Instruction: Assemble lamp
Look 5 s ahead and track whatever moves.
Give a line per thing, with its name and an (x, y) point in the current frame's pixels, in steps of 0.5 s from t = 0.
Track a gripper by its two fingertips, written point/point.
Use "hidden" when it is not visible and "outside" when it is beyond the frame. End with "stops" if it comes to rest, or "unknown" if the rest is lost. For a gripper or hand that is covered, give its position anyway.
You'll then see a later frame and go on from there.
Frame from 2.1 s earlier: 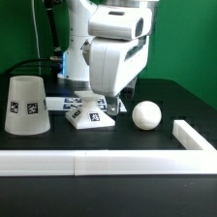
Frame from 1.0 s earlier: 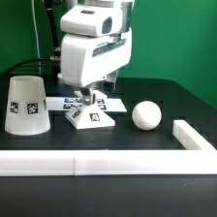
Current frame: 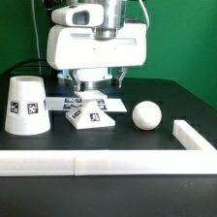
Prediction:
white lamp base: (91, 112) (91, 112) (91, 112) (91, 113) (92, 113) (92, 113) (92, 113) (92, 113) (93, 115) (95, 124) (104, 128)
gripper: (82, 91)/(113, 88) (82, 92)/(112, 89) (70, 95)/(100, 92) (71, 97)/(102, 94) (73, 92)/(103, 89) (79, 96)/(108, 93) (78, 103)/(107, 99) (82, 103)/(104, 99) (81, 105)/(103, 102) (85, 115)/(108, 111) (86, 116)/(113, 113)

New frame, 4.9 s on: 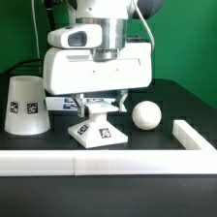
white lamp base: (99, 127) (123, 131) (148, 136) (168, 139) stops
gripper: (86, 116)/(112, 113) (106, 119)/(136, 118) (140, 126)/(170, 124) (155, 132)/(186, 129) (149, 131)/(189, 128) (140, 102)/(177, 101) (137, 100)/(172, 100) (131, 100)/(166, 102) (128, 99)/(164, 101) (129, 98)/(164, 99) (125, 100)/(159, 103)

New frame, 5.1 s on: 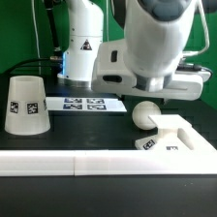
white light bulb: (146, 115) (146, 115) (146, 115) (146, 115) (145, 111) (143, 95) (145, 95) (152, 84) (156, 75) (158, 68) (163, 63)
gripper: (126, 101)/(160, 103) (130, 105)/(165, 107) (133, 113)/(166, 116) (131, 116)/(165, 118) (130, 115)/(158, 117) (127, 90)/(157, 92) (127, 98)/(158, 98) (136, 77)/(170, 76) (141, 78)/(175, 76) (143, 62)/(177, 60) (148, 58)/(184, 57)

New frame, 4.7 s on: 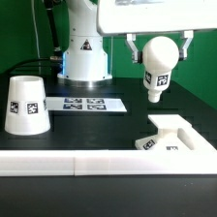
white light bulb: (159, 65) (165, 61) (172, 66) (177, 77) (177, 80) (175, 84) (173, 87) (170, 88) (168, 88) stops
gripper: (143, 62)/(177, 61) (148, 58)/(184, 56) (156, 61)/(191, 60) (159, 72)/(195, 71) (160, 76)/(195, 74) (158, 83)/(192, 82) (157, 82)/(190, 81) (152, 82)/(192, 81) (151, 74)/(191, 73) (148, 73)/(188, 72) (142, 78)/(183, 75)

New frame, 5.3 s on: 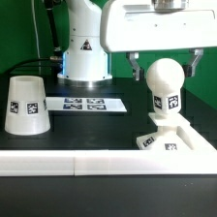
gripper: (143, 80)/(184, 77) (144, 83)/(185, 80) (148, 83)/(182, 81) (148, 81)/(184, 81) (151, 79)/(184, 83) (153, 79)/(178, 85) (161, 79)/(178, 85) (158, 81)/(193, 87) (150, 84)/(193, 85) (145, 85)/(189, 82) (145, 86)/(184, 80)

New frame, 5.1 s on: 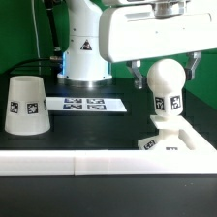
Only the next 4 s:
gripper: (145, 87)/(184, 81) (150, 88)/(181, 82) (150, 86)/(187, 83) (151, 84)/(188, 86) (155, 83)/(187, 87) (162, 82)/(180, 89) (165, 82)/(176, 90) (159, 83)/(190, 88) (153, 85)/(194, 86)

